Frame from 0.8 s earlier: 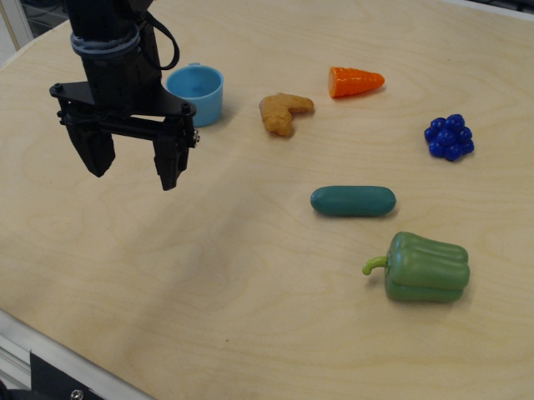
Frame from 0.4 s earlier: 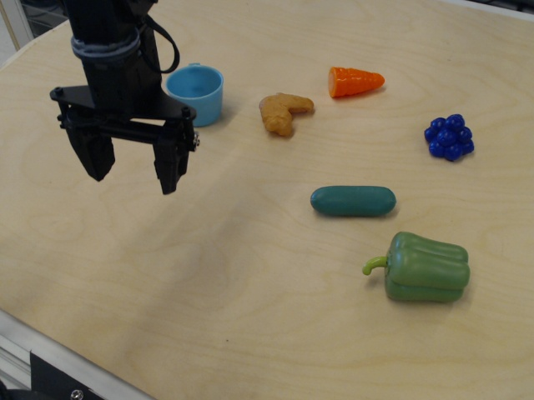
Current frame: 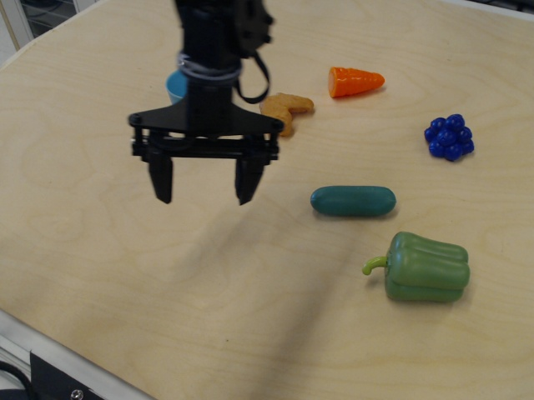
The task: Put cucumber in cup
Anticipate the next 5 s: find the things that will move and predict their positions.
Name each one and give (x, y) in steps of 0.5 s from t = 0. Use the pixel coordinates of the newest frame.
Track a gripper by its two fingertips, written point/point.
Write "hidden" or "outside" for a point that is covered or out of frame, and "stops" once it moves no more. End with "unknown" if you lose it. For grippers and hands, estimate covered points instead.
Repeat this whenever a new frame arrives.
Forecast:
dark green toy cucumber: (353, 201) (353, 200) (353, 200) (353, 200) (344, 202) (312, 191) (234, 120) (176, 67) (172, 62) (179, 67) (187, 71)
black robot gripper: (166, 202)/(243, 204) (229, 213)/(288, 200) (291, 224)/(334, 196) (340, 233)/(369, 194) (324, 227)/(352, 196) (290, 204)/(315, 183) (212, 132)/(241, 112) (155, 79)/(183, 61) (151, 74)/(177, 57) (158, 77)/(185, 60) (165, 79)/(195, 64)

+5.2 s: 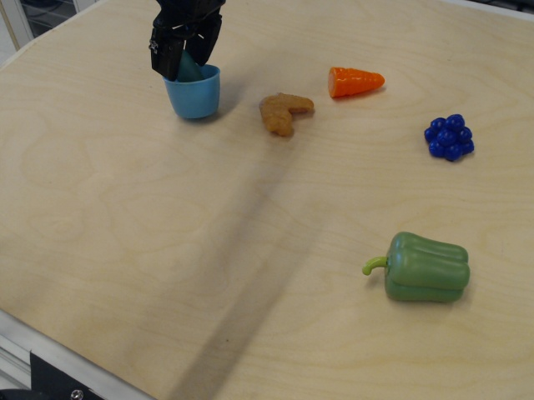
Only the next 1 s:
black robot gripper: (168, 80)/(199, 65) (158, 74)/(194, 57) (149, 67)/(190, 49)

